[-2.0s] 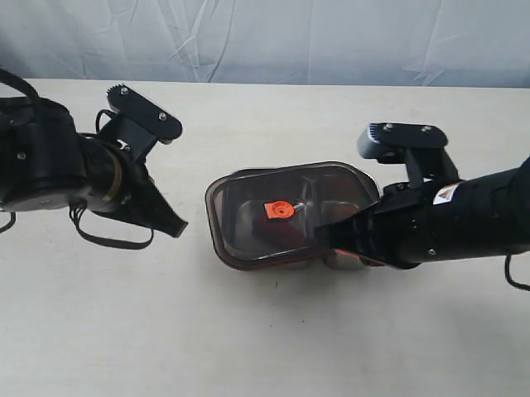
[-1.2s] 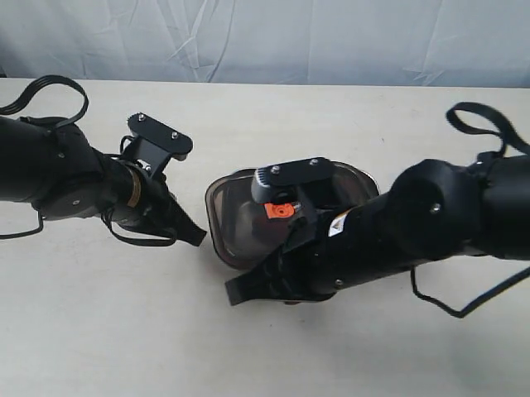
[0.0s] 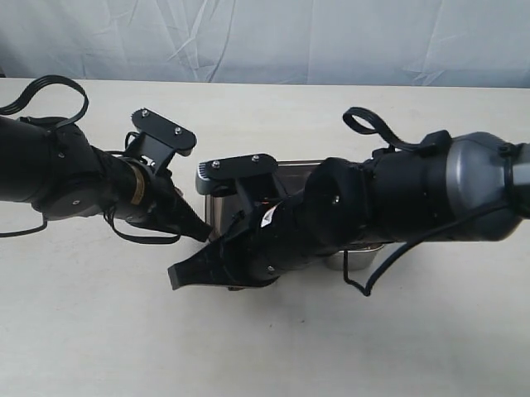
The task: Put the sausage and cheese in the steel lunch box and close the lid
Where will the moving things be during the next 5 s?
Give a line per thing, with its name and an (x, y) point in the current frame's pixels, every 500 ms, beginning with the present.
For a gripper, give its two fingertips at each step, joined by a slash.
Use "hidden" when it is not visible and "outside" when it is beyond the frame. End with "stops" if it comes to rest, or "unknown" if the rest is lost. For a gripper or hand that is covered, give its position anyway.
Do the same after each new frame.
robot's left gripper: (184, 210)/(185, 211) (179, 211)/(179, 211) (170, 191)/(171, 191) (210, 179)/(211, 179) (217, 175)/(218, 175) (202, 185)/(202, 185) (253, 185)/(253, 186) (254, 198)/(254, 198) (248, 182)/(248, 182) (263, 242)/(263, 242) (272, 243)/(272, 243)
robot's right gripper: (214, 273)/(214, 273) (314, 214)/(314, 214) (386, 192)/(386, 192) (396, 195)/(396, 195) (400, 196)/(400, 196) (392, 186)/(392, 186) (369, 209)/(369, 209) (358, 222)/(358, 222) (359, 207)/(359, 207) (363, 210)/(363, 210) (367, 229)/(367, 229)

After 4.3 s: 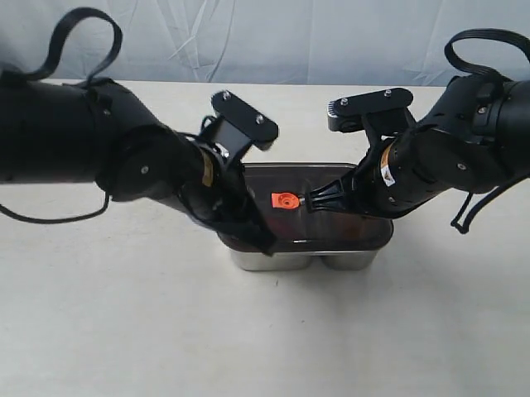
robot's left gripper: (253, 213)/(253, 213) (271, 243)/(271, 243) (266, 244)/(266, 244) (273, 198)/(273, 198) (191, 140)/(191, 140) (38, 88)/(38, 88) (165, 143)/(166, 144) (250, 156)/(251, 157) (259, 189)/(260, 190) (260, 138)/(261, 138) (187, 75)/(188, 75)
robot's right gripper: (358, 206)/(358, 206) (366, 223)/(366, 223) (366, 217)/(366, 217) (373, 191)/(373, 191) (403, 164)/(403, 164) (435, 82)/(435, 82) (401, 150)/(401, 150) (362, 186)/(362, 186) (361, 188)/(361, 188) (371, 184)/(371, 184) (371, 193)/(371, 193)

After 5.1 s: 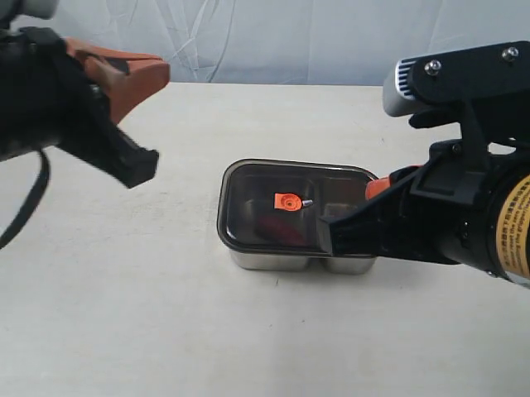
robot's left gripper: (163, 75)/(164, 75) (70, 46)/(71, 46) outside outside outside outside outside outside outside stops
robot's right gripper: (373, 194)/(373, 194) (371, 211)/(371, 211) (362, 210)/(362, 210) (361, 210)/(361, 210) (342, 208)/(342, 208) (403, 121)/(403, 121) outside outside outside stops

